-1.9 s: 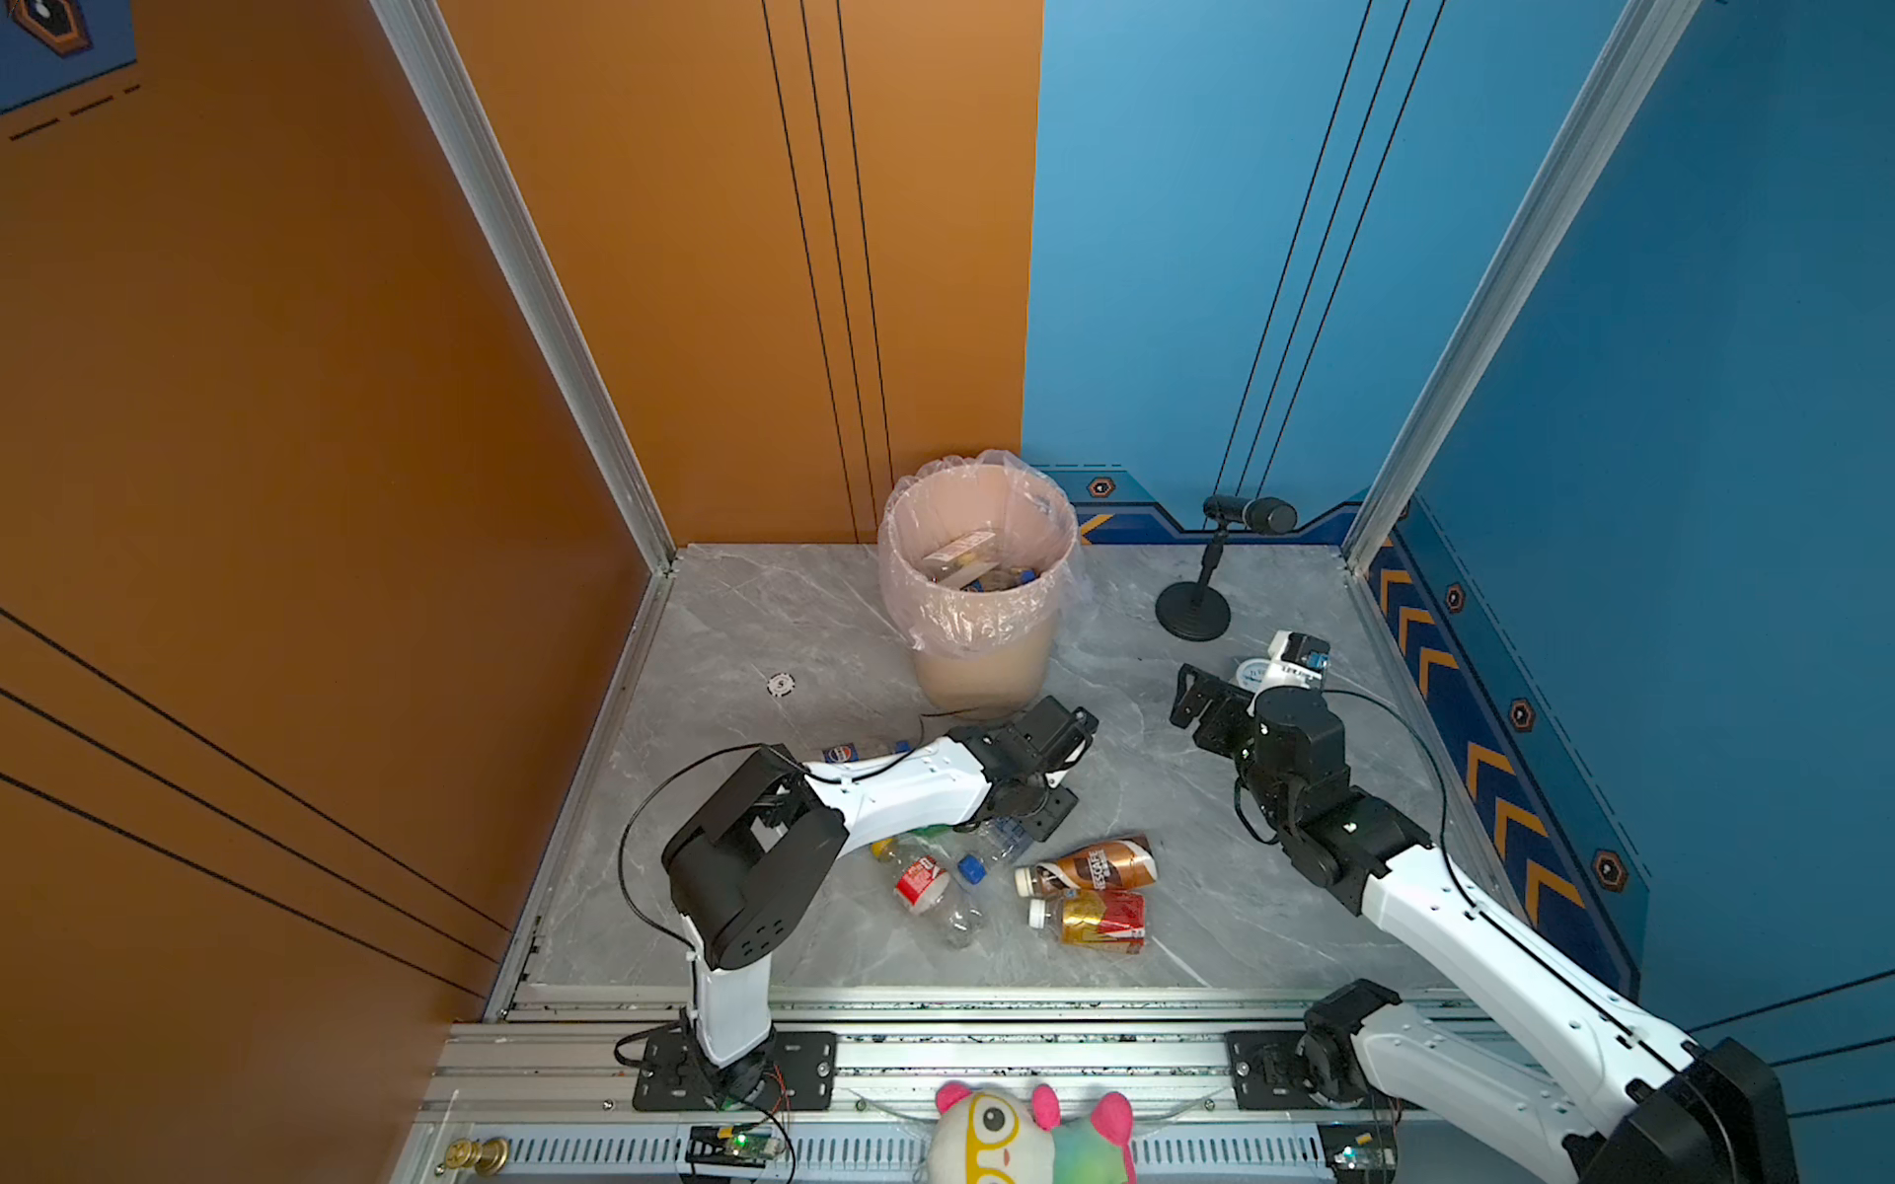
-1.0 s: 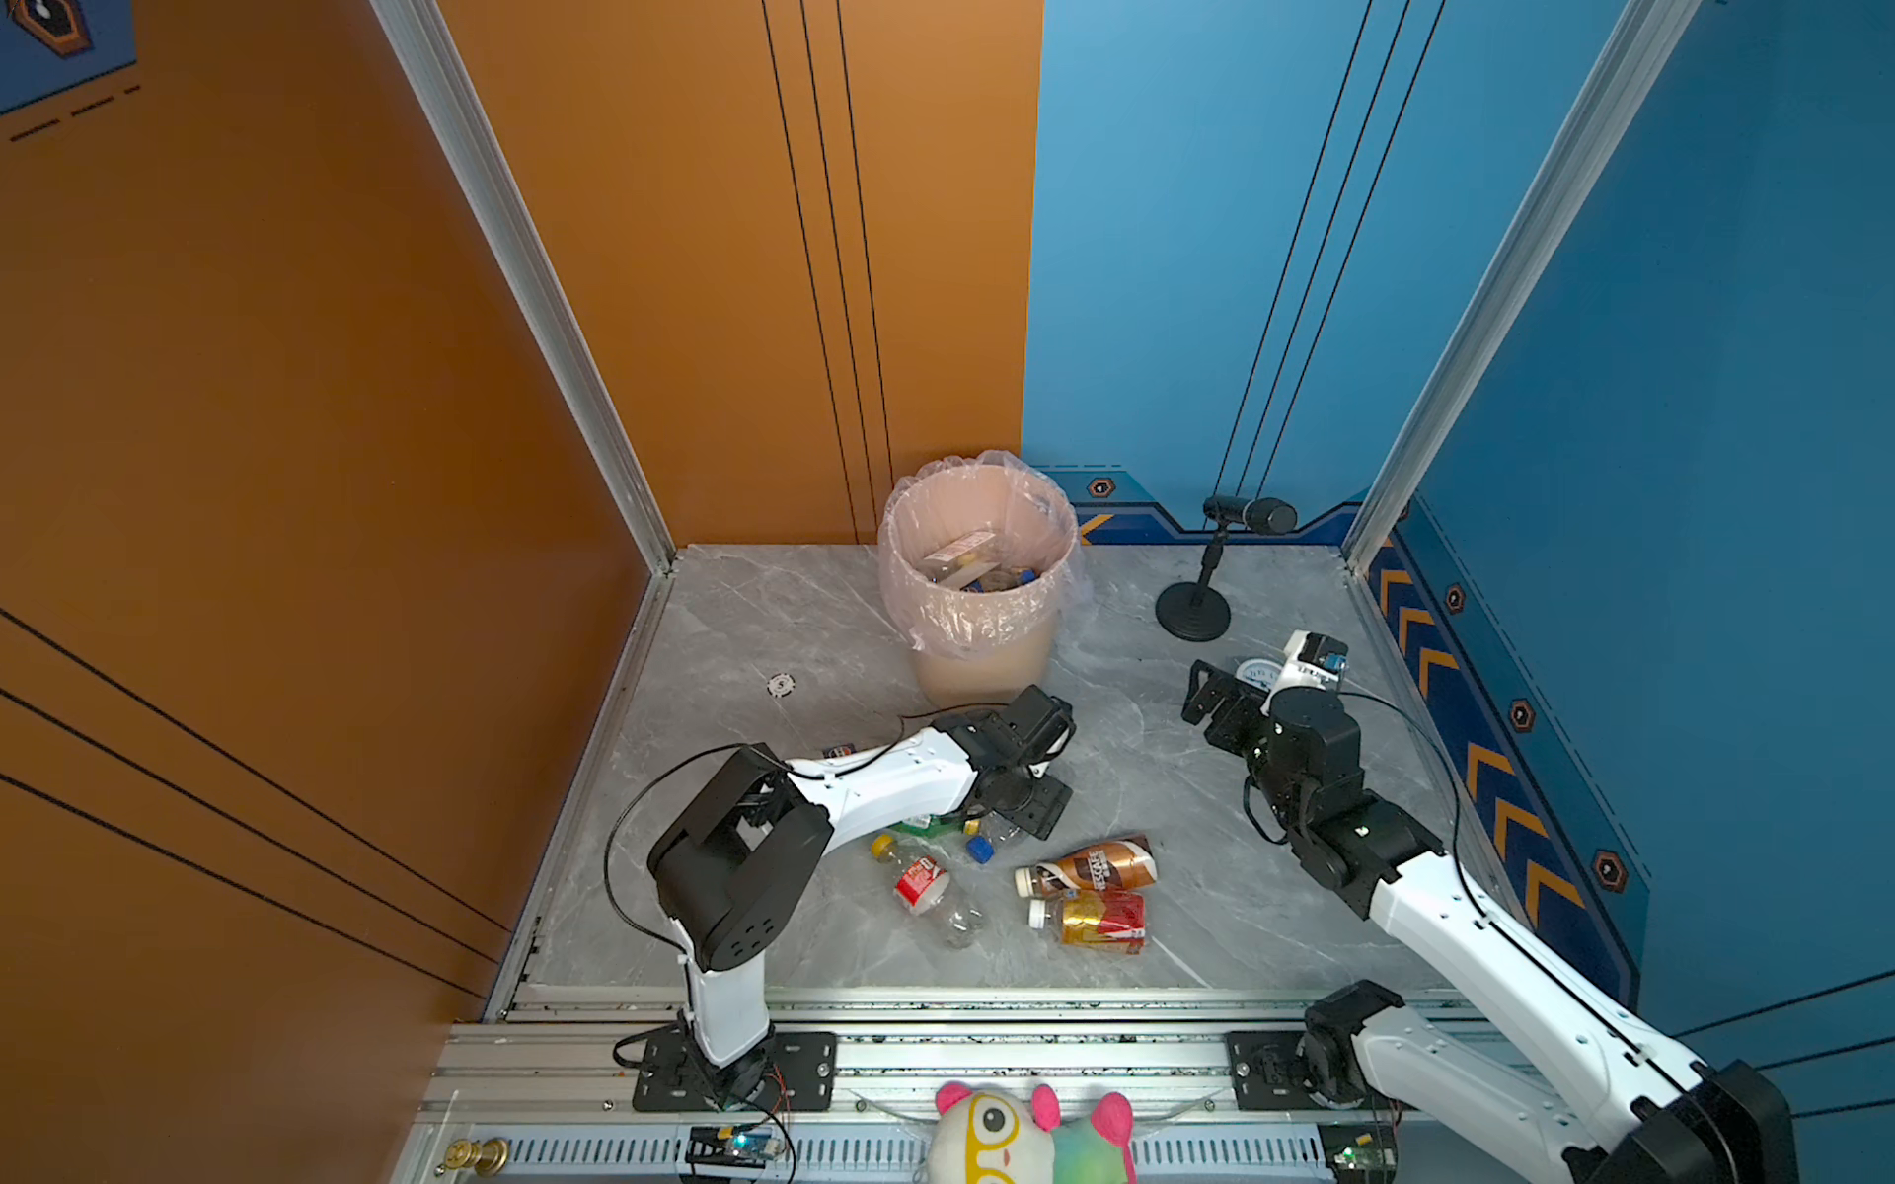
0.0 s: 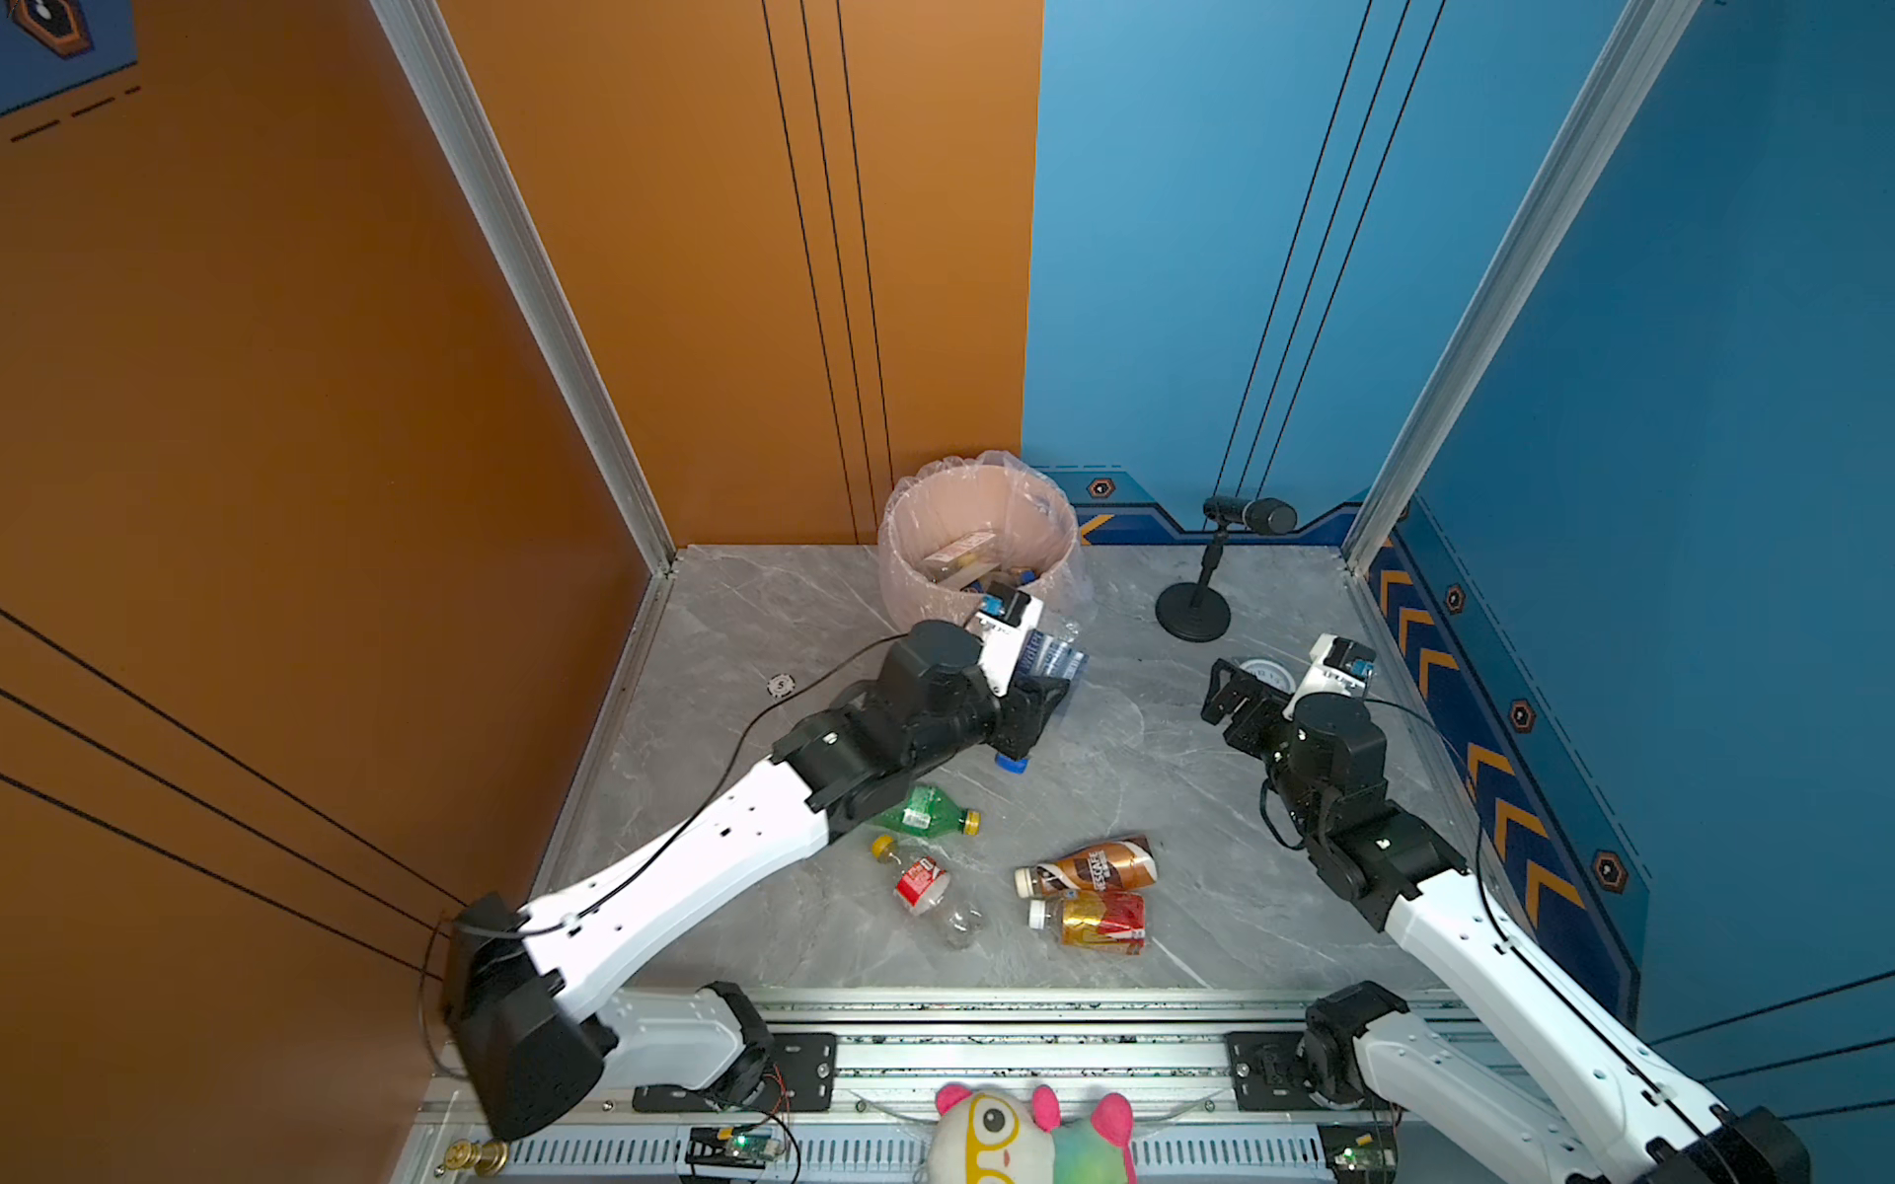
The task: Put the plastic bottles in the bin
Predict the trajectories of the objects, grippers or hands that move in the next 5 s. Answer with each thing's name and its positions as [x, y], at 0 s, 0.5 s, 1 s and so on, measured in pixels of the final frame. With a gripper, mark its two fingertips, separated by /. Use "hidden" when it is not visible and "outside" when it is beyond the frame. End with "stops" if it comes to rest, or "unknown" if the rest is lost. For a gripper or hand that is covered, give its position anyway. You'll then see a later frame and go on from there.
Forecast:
clear bottle with blue cap: [1042, 693] [967, 576] [950, 484] [972, 537] [985, 565] stops
brown coffee bottle: [1090, 870] [1090, 870] [1090, 870] [1090, 870] [1090, 870] [1090, 870] [1090, 870] [1089, 870] [1064, 851] [1033, 824] [1019, 811]
robot's left gripper: [1031, 668]/[1065, 686] [945, 584]/[981, 597] [936, 454]/[971, 461] [940, 478]/[993, 491] [867, 503]/[949, 518] [772, 714]/[851, 706] [774, 720]/[849, 706] [763, 735]/[836, 718] [762, 738]/[834, 720] stops
robot's right gripper: [1218, 664]/[1286, 697] [1208, 668]/[1275, 700] [1220, 663]/[1287, 696] [1234, 671]/[1300, 706] [1232, 693]/[1300, 730] [1185, 716]/[1251, 753] [1129, 796]/[1198, 834] [1110, 833]/[1179, 876] [1081, 822]/[1146, 868] [1031, 775]/[1094, 817] [1009, 793]/[1076, 828]

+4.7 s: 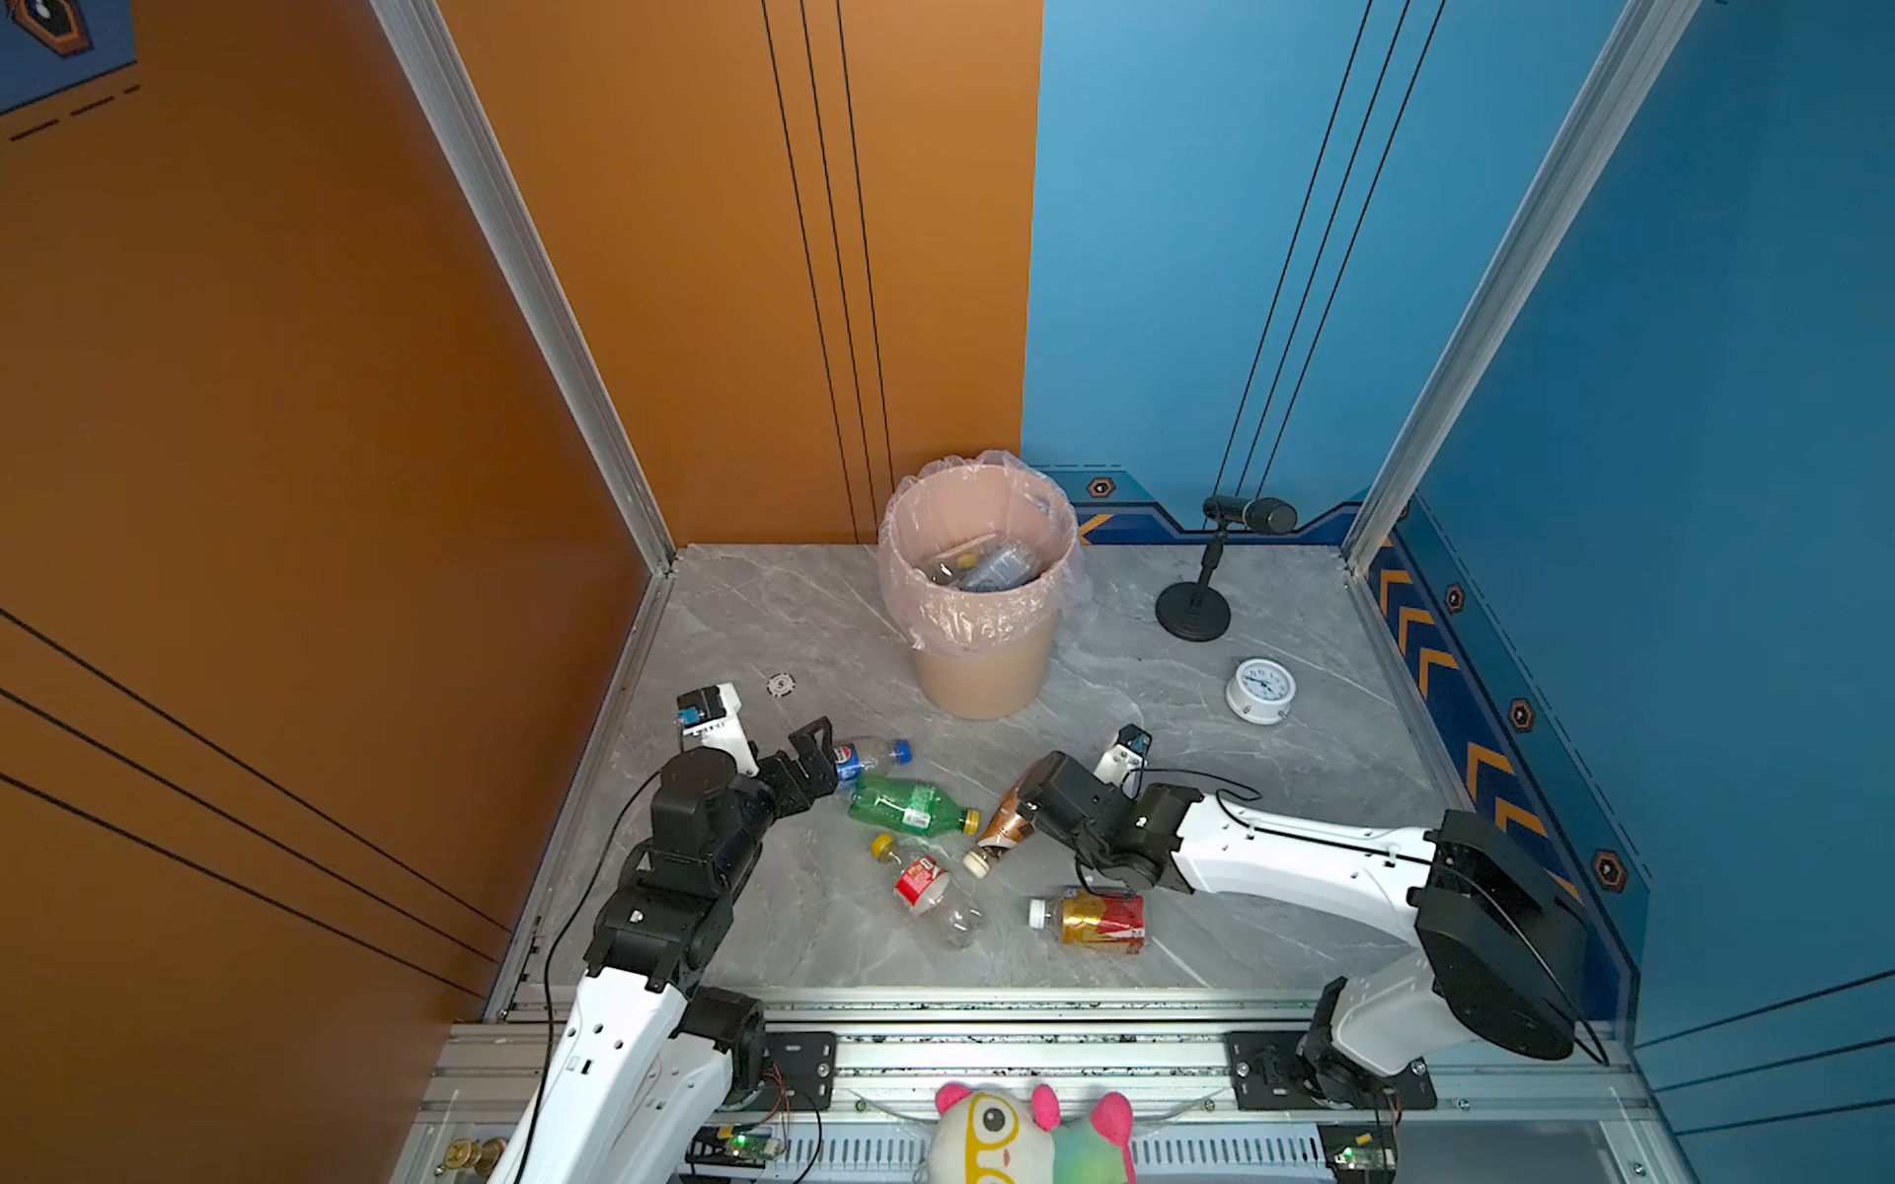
brown coffee bottle: [1019, 811] [1019, 811] [1020, 808] [1093, 704] [1113, 533] [1044, 537] [974, 542] [945, 546] stops
robot's left gripper: [756, 745]/[827, 724] [755, 755]/[823, 731] [753, 758]/[821, 731] [756, 763]/[822, 734] [754, 779]/[820, 749] [749, 791]/[814, 759] [748, 796]/[812, 761] [761, 800]/[822, 763] [829, 859]/[888, 827] [870, 897]/[934, 866] [897, 892]/[951, 865]
robot's right gripper: [1035, 788]/[1101, 828] [996, 796]/[1053, 824] [1006, 783]/[1042, 800] [1081, 695]/[1118, 714] [1090, 513]/[1131, 528] [996, 470]/[1035, 480] [983, 481]/[1057, 498] [1132, 640]/[1204, 664] [1153, 657]/[1223, 688] stops

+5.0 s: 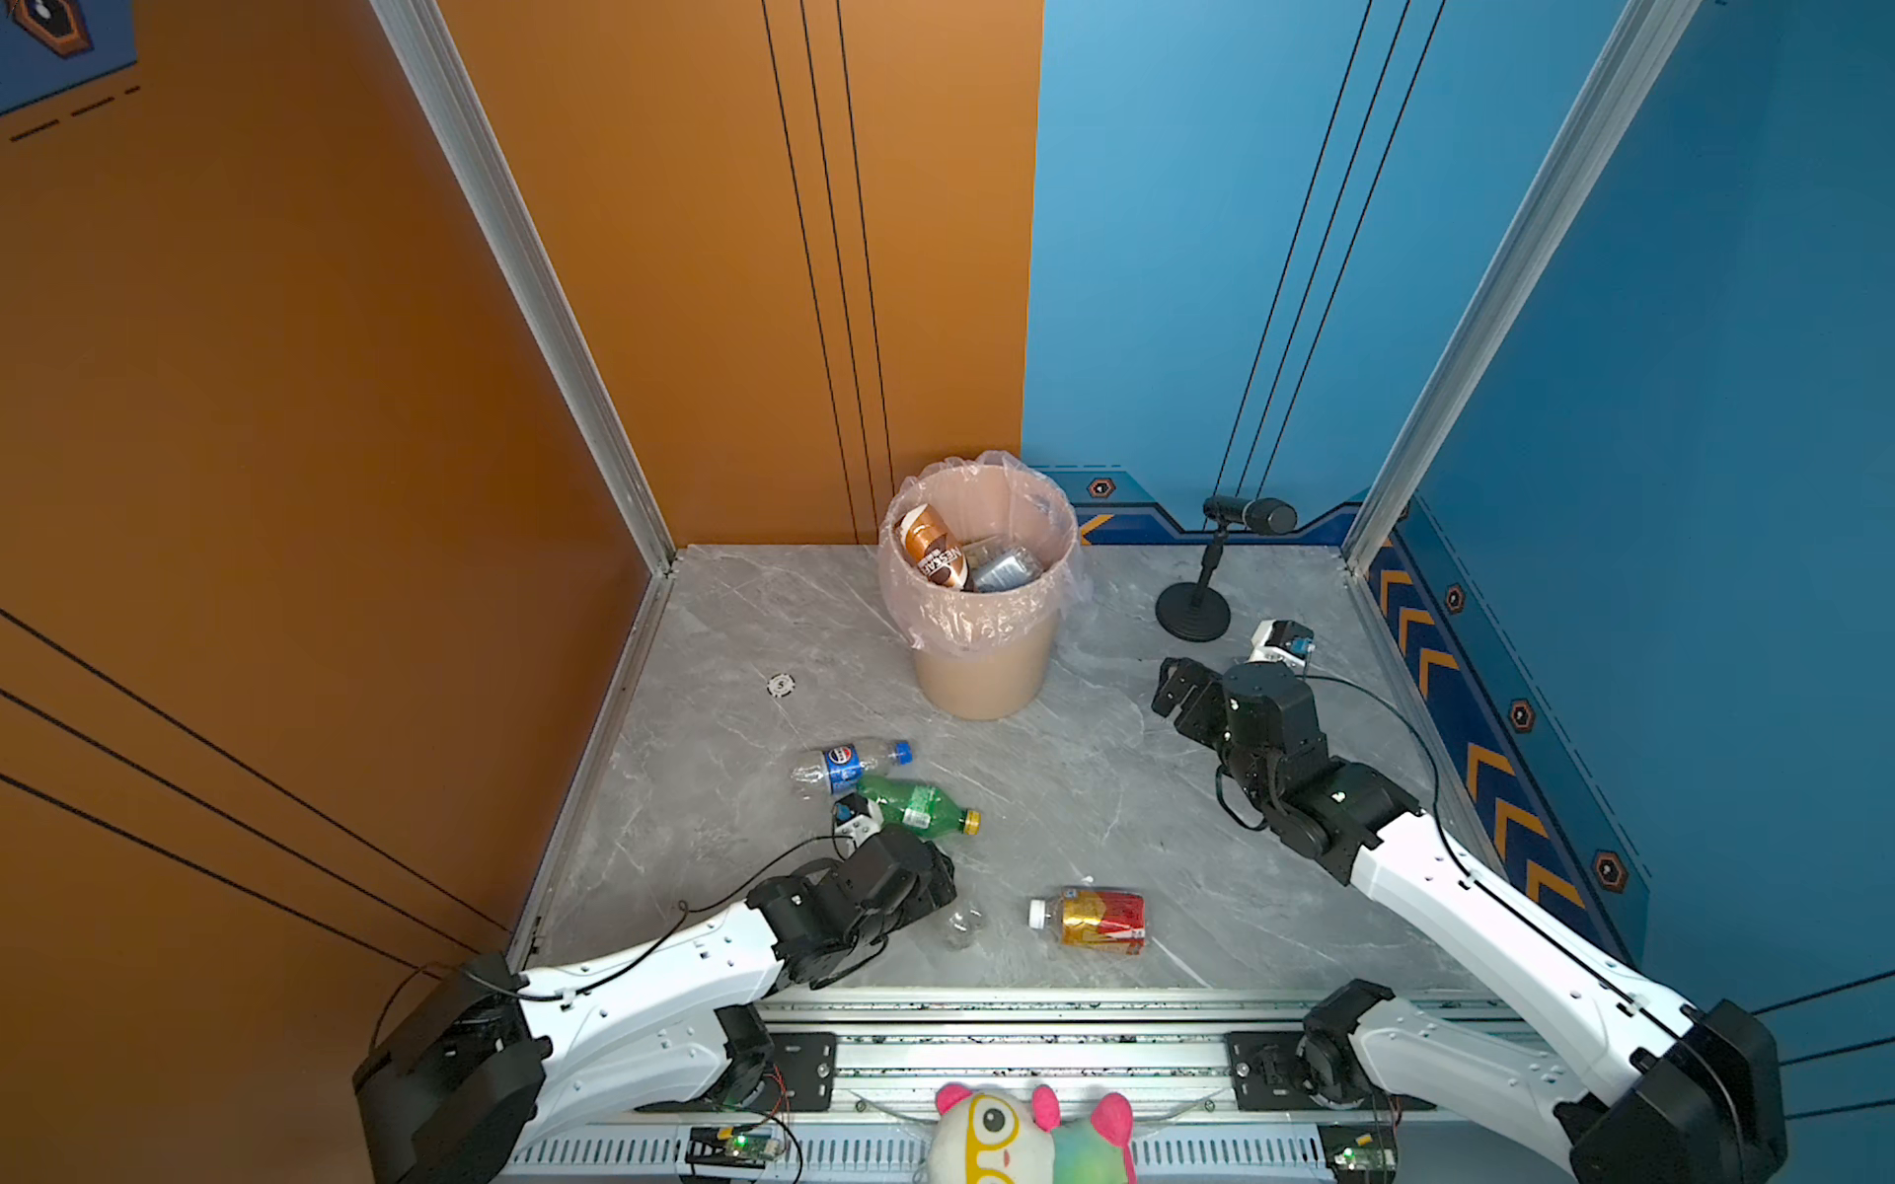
clear bottle with red label and yellow cap: [930, 891] [925, 856] [916, 794] [924, 633] [968, 533] [995, 485] [995, 513] stops
robot's left gripper: [897, 892]/[951, 865] [913, 876]/[951, 855] [879, 789]/[915, 770] [889, 618]/[933, 610] [933, 518]/[977, 514] [979, 452]/[1021, 448] [960, 451]/[1028, 445] [814, 645]/[890, 640] [774, 715]/[849, 698] [770, 722]/[845, 703] [762, 727]/[836, 706]
robot's right gripper: [1166, 664]/[1234, 698] [1169, 663]/[1237, 698] [1166, 661]/[1232, 696] [1177, 673]/[1242, 710] [1193, 671]/[1257, 710] [1209, 675]/[1272, 716] [1218, 680]/[1281, 722] [1196, 704]/[1262, 739] [1129, 770]/[1201, 772] [1058, 931]/[1117, 877] [1069, 949]/[1129, 891]

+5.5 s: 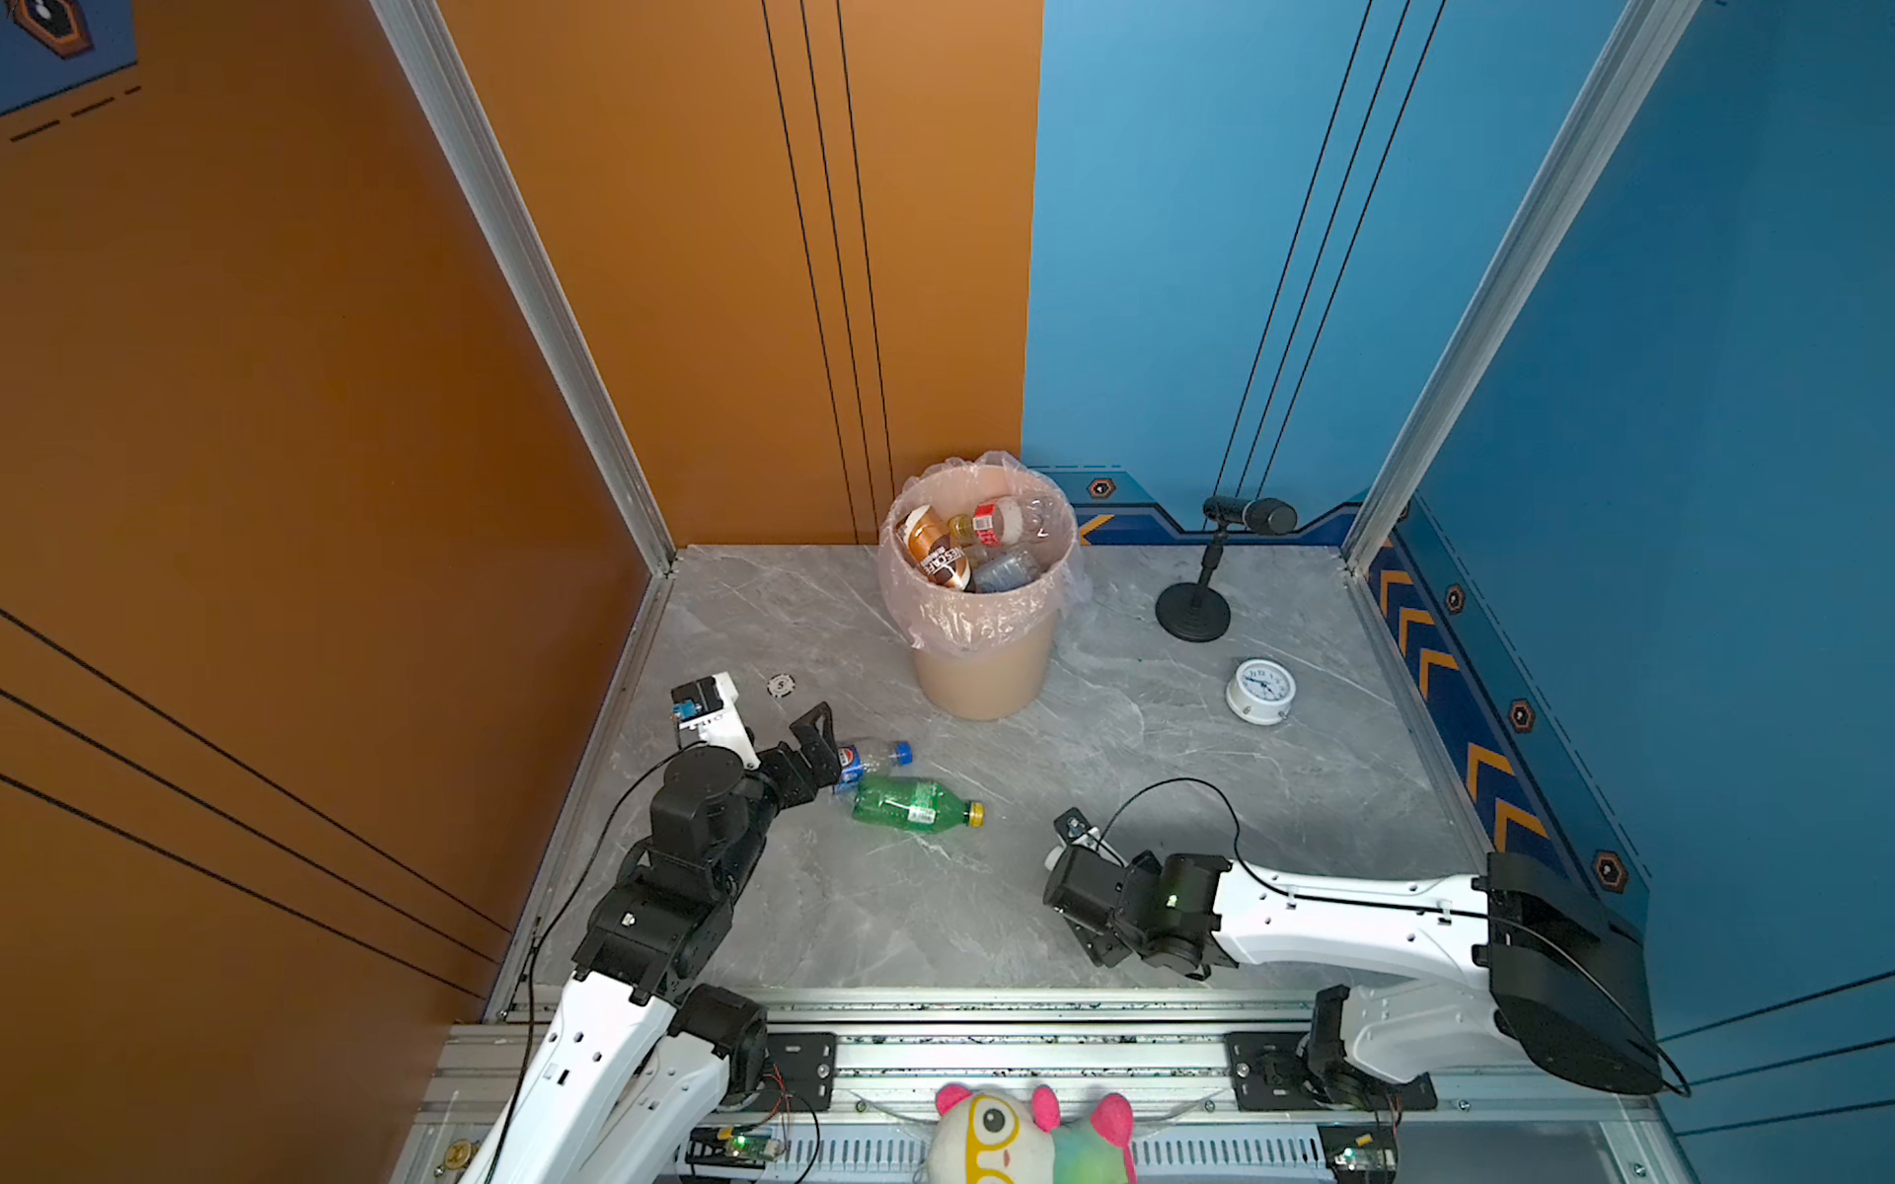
yellow and red bottle with white cap: [1087, 897] [1076, 819] [1051, 652] [1007, 512] [989, 518] stops
green bottle with yellow cap: [915, 802] [915, 802] [915, 802] [915, 802] [915, 802] [915, 802] [915, 802] [915, 802] [915, 802] [915, 807] [933, 762]
robot's left gripper: [753, 731]/[827, 708] [749, 742]/[822, 716] [734, 781]/[804, 749] [729, 798]/[798, 762] [730, 801]/[797, 764] [745, 804]/[810, 766] [799, 817]/[855, 774] [863, 833]/[916, 788] [877, 824]/[925, 778] [904, 811]/[933, 780] [918, 772]/[946, 746]
robot's right gripper: [1083, 918]/[1133, 882] [1067, 870]/[1106, 848] [1035, 671]/[1078, 656] [986, 528]/[1027, 513] [963, 522]/[1037, 493] [1091, 601]/[1173, 587] [1148, 678]/[1225, 686] [1154, 682]/[1230, 693] [1171, 683]/[1246, 697] stops

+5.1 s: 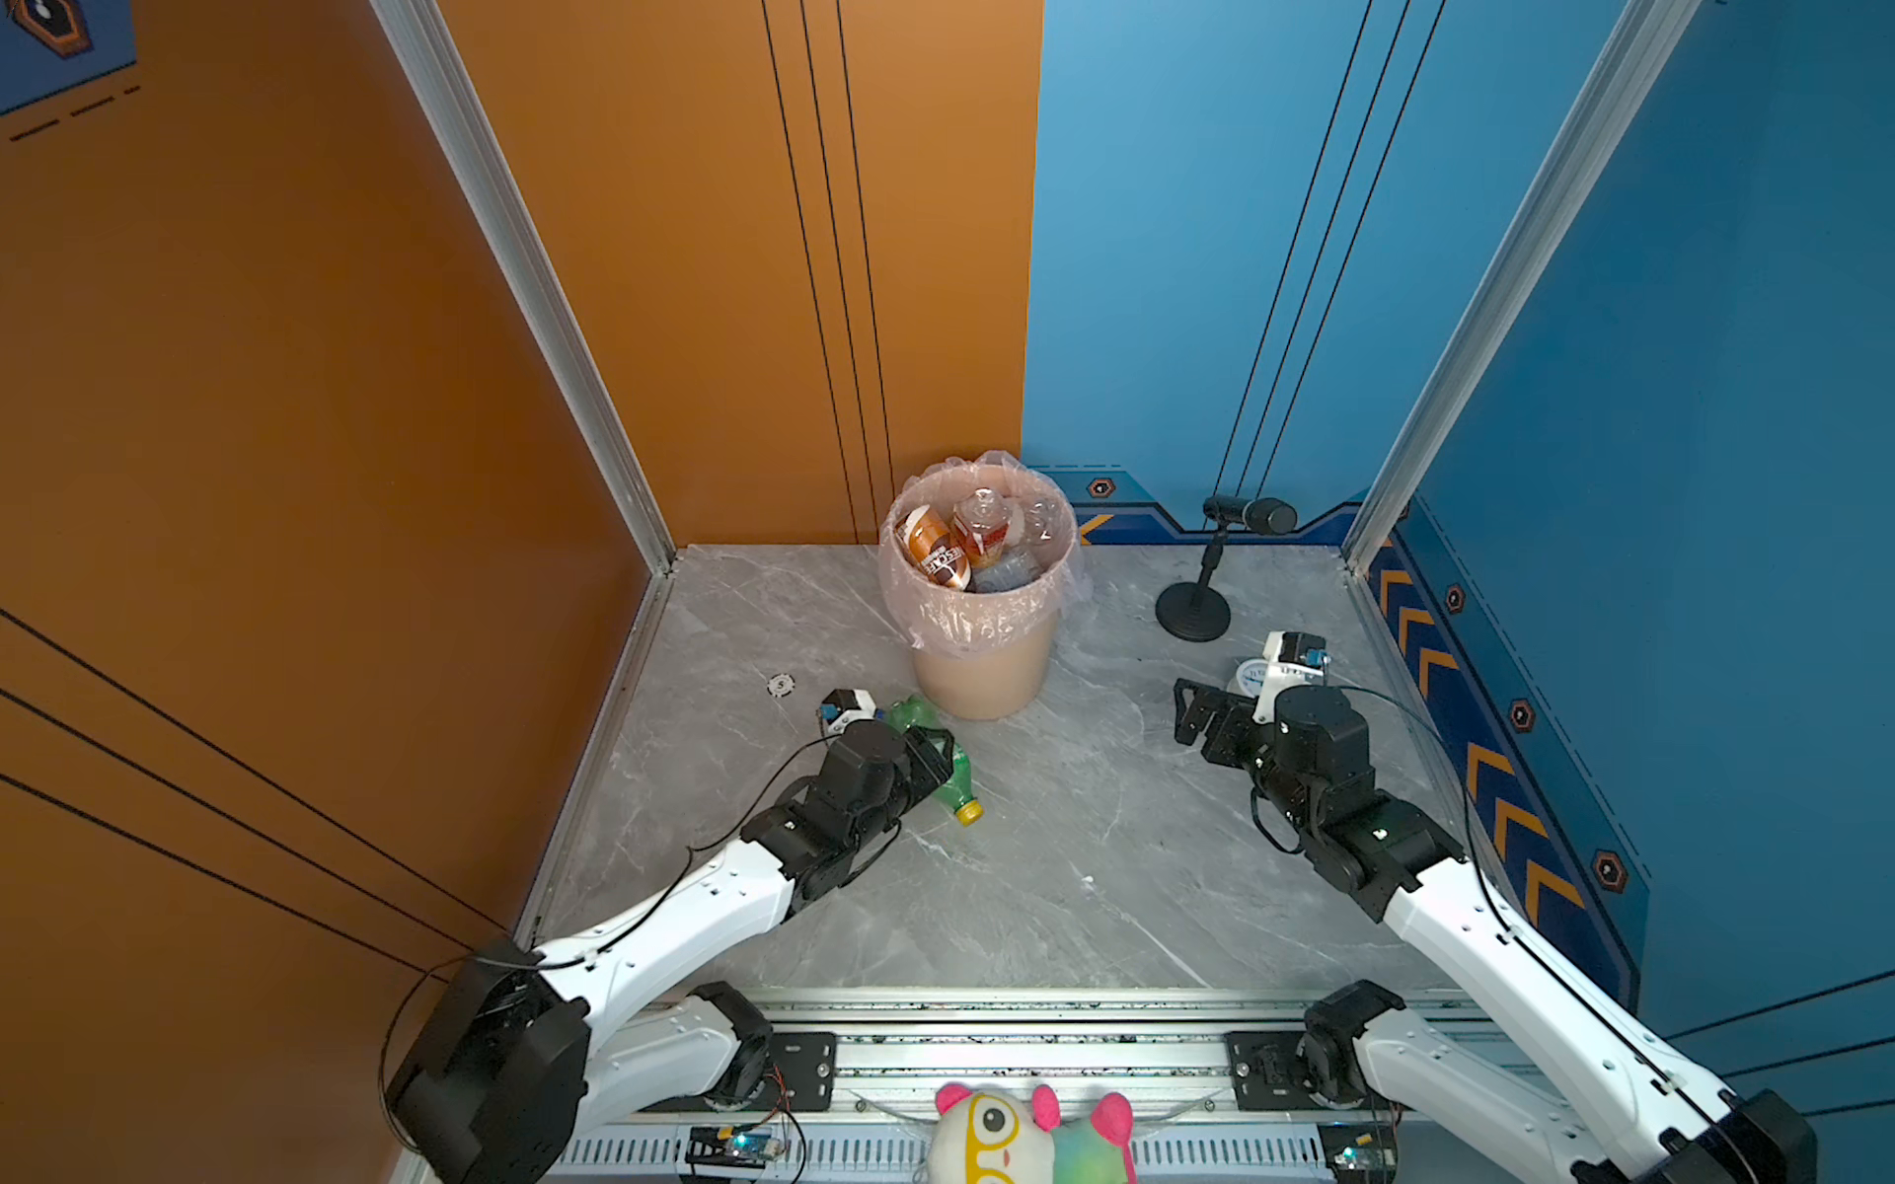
green bottle with yellow cap: [936, 755] [947, 687] [1029, 560] [1049, 494] [1037, 528] [1033, 549] stops
robot's left gripper: [922, 758]/[951, 736] [936, 677]/[978, 677] [1014, 526]/[1061, 551] [1031, 471]/[1075, 499] [994, 454]/[1066, 499] [855, 498]/[951, 530] [701, 725]/[781, 702] [702, 741]/[779, 717] stops
robot's right gripper: [1178, 685]/[1251, 702] [1179, 683]/[1250, 701] [1190, 677]/[1260, 697] [1204, 680]/[1275, 703] [1202, 681]/[1273, 704] [1188, 686]/[1257, 709] [1046, 716]/[1117, 725] [888, 773]/[963, 772] [828, 754]/[903, 754] [832, 754]/[893, 755] [850, 753]/[888, 749]

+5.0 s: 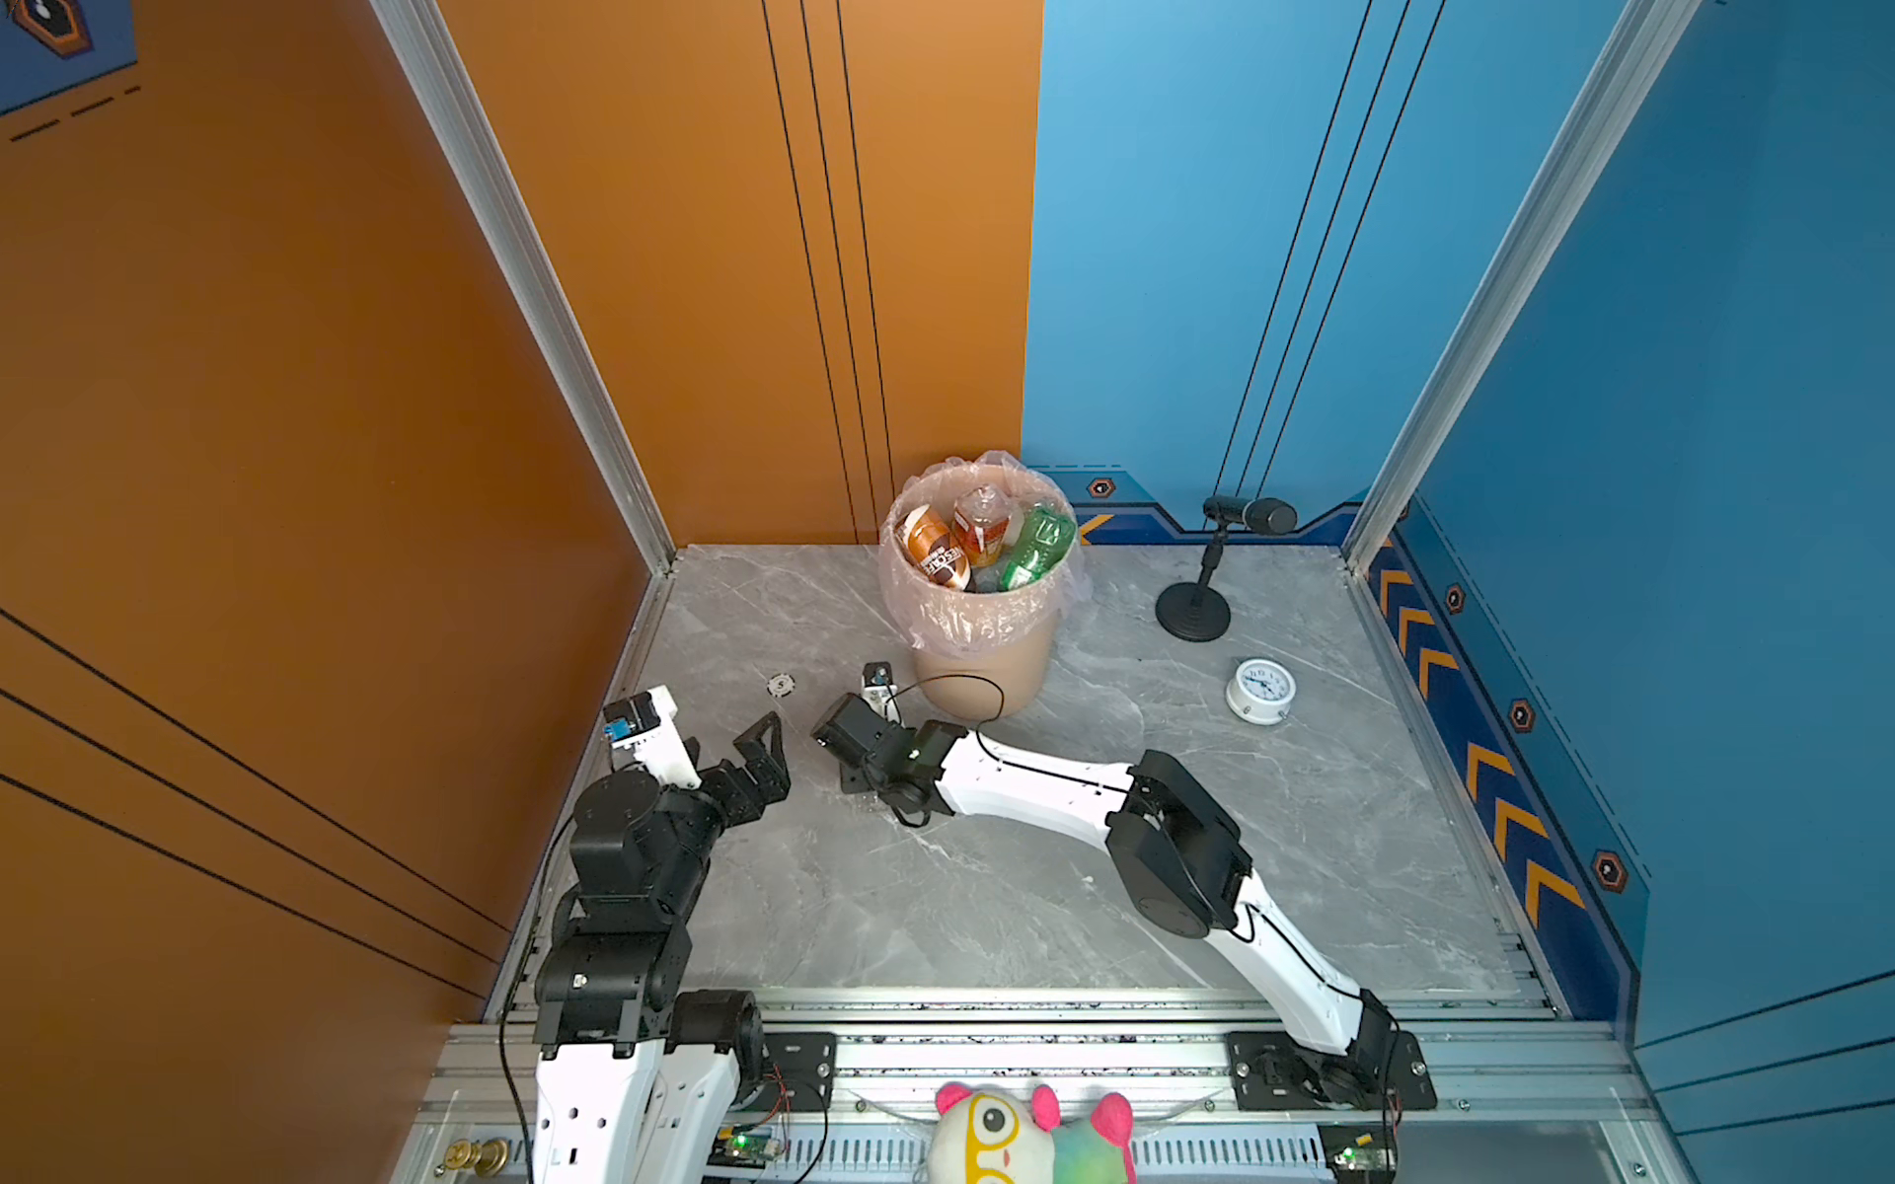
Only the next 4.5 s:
clear bottle with blue label: hidden hidden [1013, 465] [991, 505] [981, 525] [956, 539] [947, 555] stops
robot's left gripper: [699, 741]/[776, 718] [711, 732]/[786, 716] [720, 727]/[793, 712] [717, 724]/[789, 707] [715, 724]/[786, 705] [718, 725]/[787, 704] [718, 718]/[785, 696] [724, 718]/[794, 695] [693, 768]/[770, 749] [737, 716]/[809, 711]
robot's right gripper: [850, 751]/[889, 747] [855, 660]/[901, 646] [979, 503]/[1025, 497] [968, 484]/[1021, 477] [966, 478]/[1051, 469] [1121, 481]/[1212, 485] [1185, 611]/[1269, 623] [1248, 720]/[1337, 732] [1252, 743]/[1335, 755] [1225, 722]/[1300, 727]

